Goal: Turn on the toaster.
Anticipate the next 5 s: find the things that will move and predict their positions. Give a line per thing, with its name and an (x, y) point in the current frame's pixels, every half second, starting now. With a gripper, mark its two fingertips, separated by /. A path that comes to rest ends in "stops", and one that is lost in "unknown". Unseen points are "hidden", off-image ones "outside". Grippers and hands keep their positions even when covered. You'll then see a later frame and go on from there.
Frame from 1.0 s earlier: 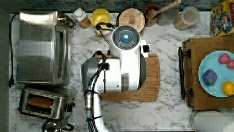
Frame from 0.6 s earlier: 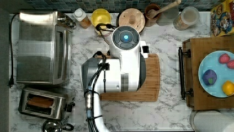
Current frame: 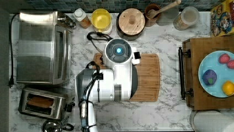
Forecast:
gripper: (114, 68)/(111, 66) (98, 80)/(95, 79) (82, 91)/(79, 90) (78, 102)/(75, 101) (73, 113)/(70, 113) (69, 115)/(66, 115) (69, 107)/(66, 107) (69, 107)/(66, 107) (71, 108)/(68, 108) (72, 108)/(69, 108) (73, 106)/(70, 106)

